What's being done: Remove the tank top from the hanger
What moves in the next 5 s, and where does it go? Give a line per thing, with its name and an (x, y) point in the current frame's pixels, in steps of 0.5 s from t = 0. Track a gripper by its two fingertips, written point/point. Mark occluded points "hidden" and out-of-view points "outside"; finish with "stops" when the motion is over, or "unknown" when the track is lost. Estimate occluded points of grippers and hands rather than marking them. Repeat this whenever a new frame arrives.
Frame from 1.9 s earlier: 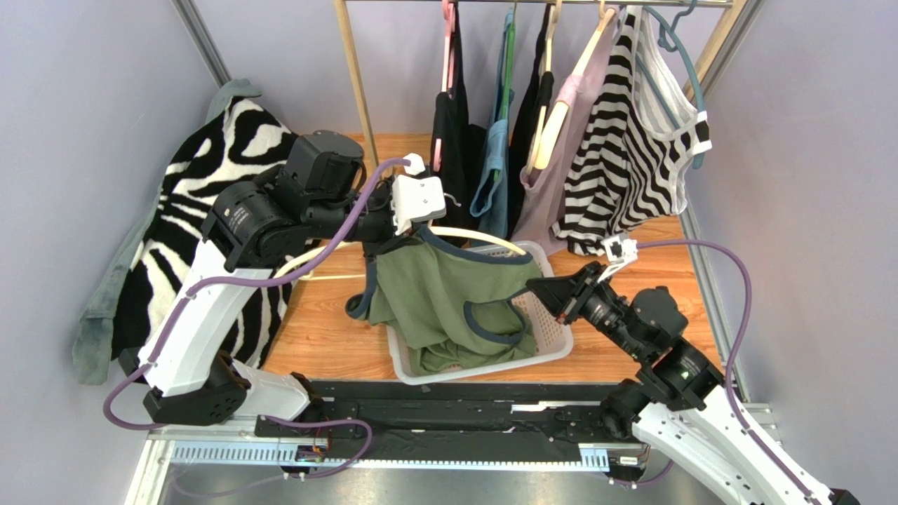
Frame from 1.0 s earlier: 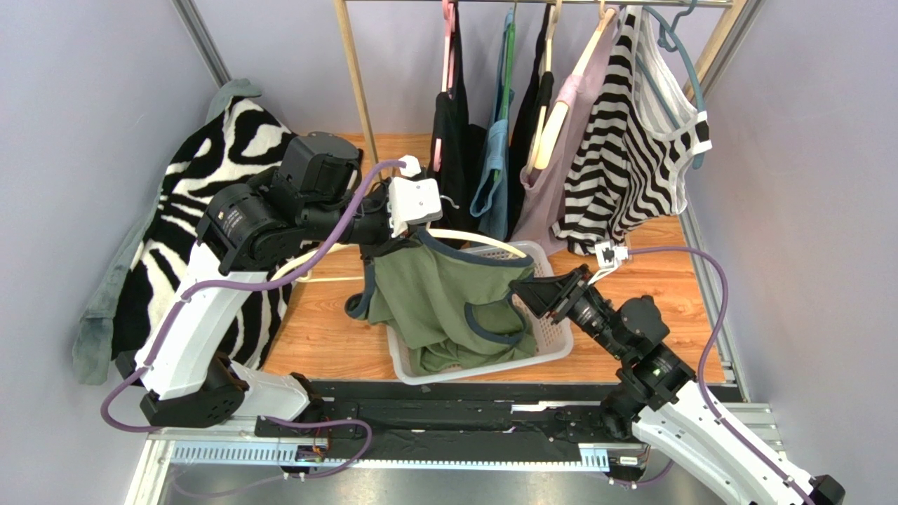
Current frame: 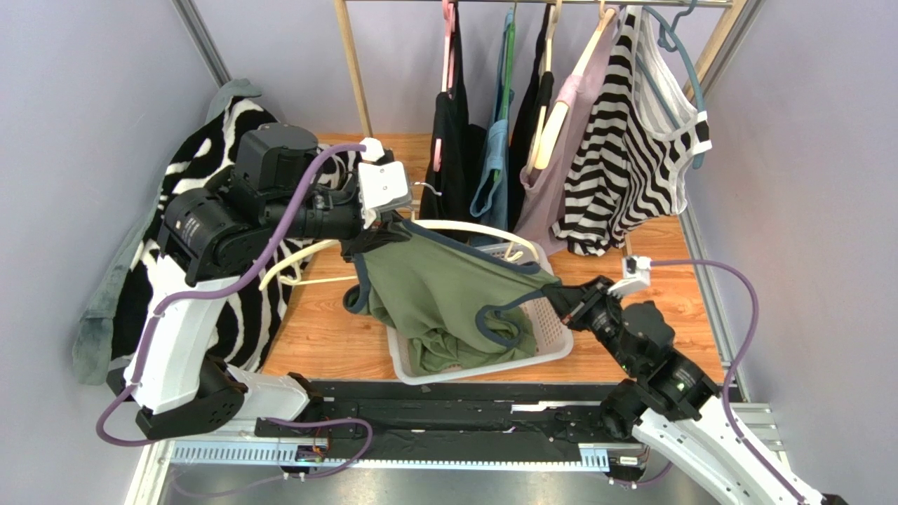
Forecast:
green tank top: (446, 296) (450, 295) (456, 300) (466, 334) (466, 338) (466, 338) (468, 342) (486, 349) (491, 349) (472, 344) (467, 341)
cream hanger: (403, 250) (435, 238) (472, 241) (499, 315) (494, 258) (494, 255) (494, 256) (497, 258) (504, 261) (515, 253) (537, 261)
white plastic basket: (478, 314) (478, 314) (478, 314) (478, 316) (480, 317) (480, 317) (482, 318) (497, 324) (505, 324) (479, 320) (477, 318)
robot's left gripper: (409, 229)/(410, 234) (436, 213)/(437, 218) (489, 224)/(488, 232) (486, 258)/(484, 267) (465, 290)/(464, 296) (466, 289)/(466, 295) (462, 304)/(462, 309) (450, 334)/(449, 338) (441, 358)/(441, 359) (411, 346)/(411, 347) (410, 317)/(410, 317)
robot's right gripper: (543, 288)/(543, 288) (513, 300)/(530, 290) (571, 286)/(597, 240) (533, 271)/(558, 226) (518, 300)/(541, 270) (515, 294)/(546, 286) (511, 268)/(531, 271) (517, 259)/(517, 259) (528, 257)/(528, 257) (554, 241)/(554, 241) (578, 254)/(578, 254)

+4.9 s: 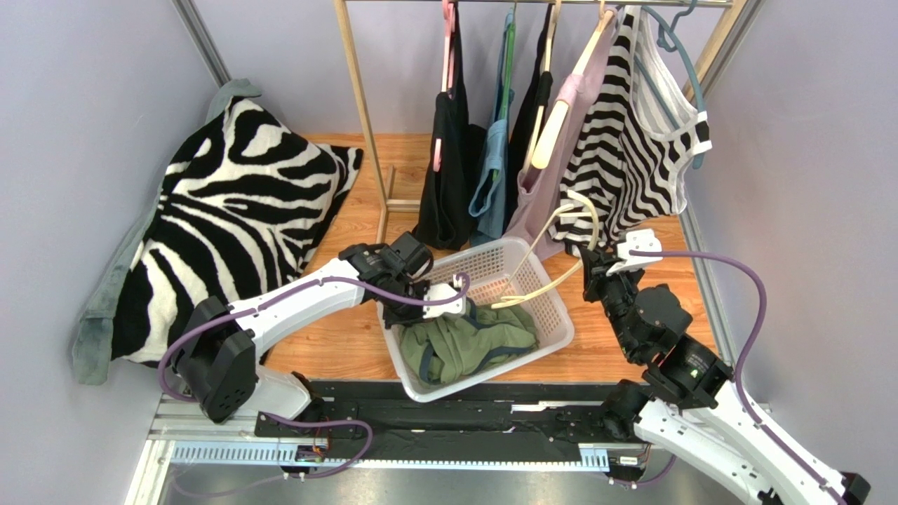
green tank top: (467, 342) (464, 333) (462, 319) stops
cream hanger: (539, 258) (522, 282) (519, 293) (517, 290) (483, 300) (460, 308) (457, 307) (452, 301) (451, 296) (462, 297) (469, 296)
robot's left gripper: (410, 324)/(410, 324) (416, 286)/(416, 286) (443, 246)/(443, 246) (413, 260)/(416, 301) (359, 215)/(369, 286) (437, 262)/(431, 310) (421, 257)/(415, 315) (414, 294)/(411, 342) (407, 301)/(410, 329) (410, 310)/(410, 312) (398, 305)/(399, 309)
robot's right gripper: (580, 251)/(580, 251) (558, 275)/(558, 275) (542, 288)/(542, 288) (556, 268)/(556, 268) (514, 280)/(514, 280) (491, 284)/(491, 284) (488, 283)/(488, 283) (478, 275)/(478, 275) (480, 278)/(480, 278) (484, 287)/(486, 283) (511, 310)/(534, 273)

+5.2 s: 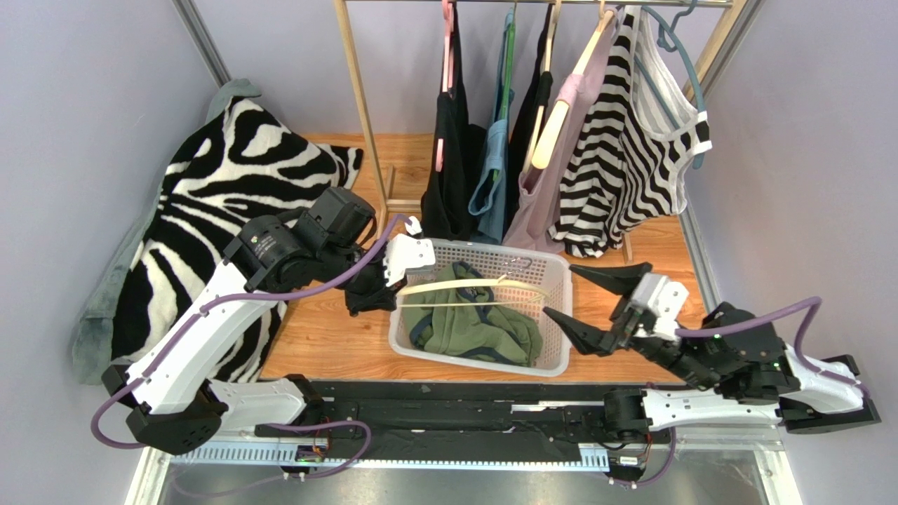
cream hanger: (471, 293) (485, 282) (488, 283) (484, 298) (480, 306) (467, 284) (431, 257) (414, 215) (406, 178) (411, 155) (435, 155)
robot's left gripper: (396, 303)/(396, 307) (393, 292)/(393, 297) (389, 295)/(389, 300) (389, 302)/(389, 307) (385, 308)/(384, 313) (385, 294)/(384, 306) (284, 144)/(331, 194) (235, 105)/(304, 141) (265, 128)/(325, 166) (265, 144)/(323, 185) (285, 151)/(339, 194)
robot's right gripper: (541, 312)/(564, 274) (539, 326)/(561, 286) (548, 329)/(561, 288) (562, 325)/(573, 290) (562, 326)/(573, 295) (566, 314)/(567, 311) (500, 284)/(502, 282) (474, 262)/(477, 260) (453, 245)/(456, 244) (444, 217)/(447, 217) (472, 214)/(474, 214)

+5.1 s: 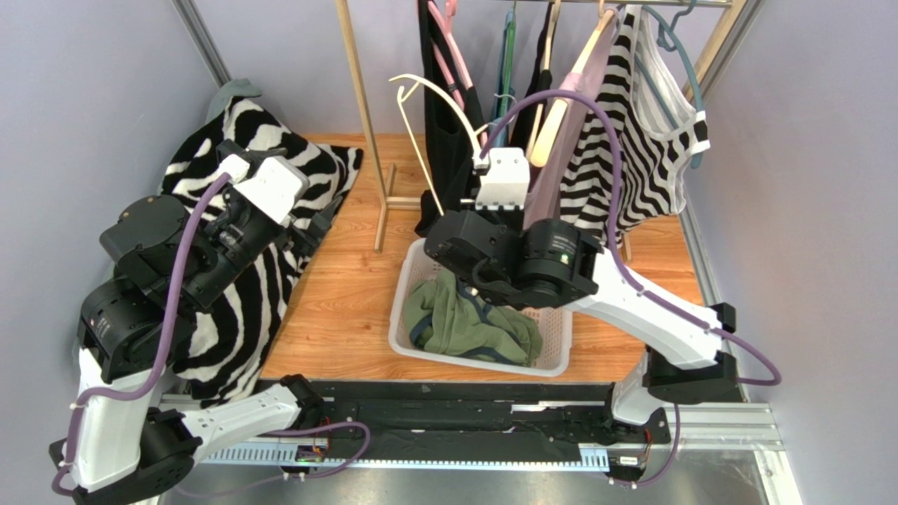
cream hanger: (445, 157) (415, 201) (387, 225) (405, 273) (413, 292) (370, 269) (355, 223) (408, 160) (441, 113) (411, 95) (409, 67)
robot's left gripper: (293, 151)/(345, 195) (362, 190)/(390, 246) (358, 255)/(377, 311) (357, 276)/(379, 323) (359, 270)/(381, 316) (349, 256)/(375, 304) (343, 247)/(370, 297) (348, 241)/(374, 290) (346, 238)/(373, 287) (340, 243)/(367, 295) (337, 245)/(364, 298)
robot's right gripper: (483, 218)/(486, 218) (483, 250)/(486, 250) (413, 275)/(415, 275) (448, 303)/(450, 303) (444, 326)/(447, 325) (432, 290)/(434, 290) (399, 234)/(401, 233) (476, 198)/(479, 197) (486, 159)/(489, 158) (438, 131)/(440, 130) (442, 103)/(444, 103)

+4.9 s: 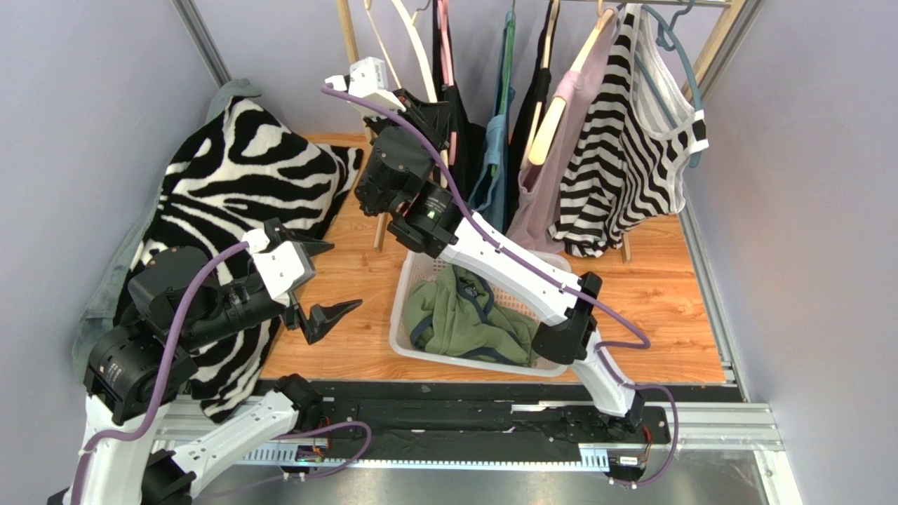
cream hanger: (410, 67) (407, 65) (405, 67) (384, 63) (389, 74) (391, 84) (391, 86) (385, 92) (381, 83) (390, 89) (390, 86)
robot's right gripper: (445, 107)/(448, 107) (439, 99)/(442, 98) (441, 98)/(443, 97) (421, 106)/(423, 105) (382, 147)/(414, 127) (398, 148)/(447, 124) (432, 112)/(477, 103) (427, 102)/(468, 102) (453, 116)/(459, 116) (463, 106)/(466, 105) (439, 92)/(451, 91)

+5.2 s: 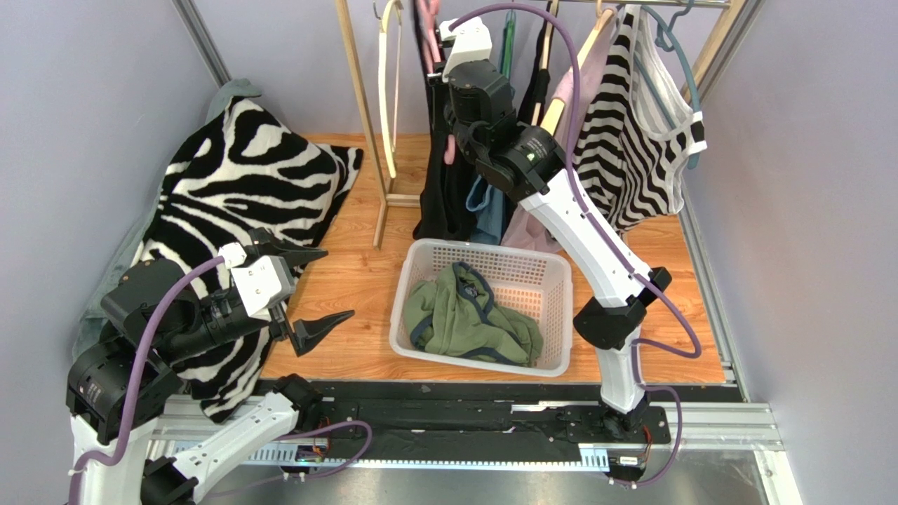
black tank top: (445, 133) (443, 129) (444, 127) (464, 150) (483, 179) (519, 209) (522, 207) (562, 167) (558, 175) (545, 188) (568, 182)
pink hanger: (438, 69) (439, 69) (447, 70) (475, 103) (499, 144) (525, 167) (564, 155) (699, 80) (681, 63) (635, 61) (681, 49)
robot's left gripper: (330, 251)/(356, 307) (330, 251)/(356, 307) (330, 250)/(356, 307) (326, 252)/(353, 309) (324, 248)/(352, 304) (331, 235)/(359, 291) (325, 209)/(354, 272) (326, 216)/(355, 277) (325, 221)/(353, 283) stops
robot's right gripper: (441, 92)/(445, 92) (448, 86)/(449, 85) (461, 85)/(463, 85) (465, 70)/(466, 70) (534, 171)/(535, 170) (658, 210)/(659, 209) (603, 247)/(603, 246) (835, 199)/(836, 197) (705, 153)/(706, 151) (709, 127)/(710, 126) (721, 125)/(723, 124)

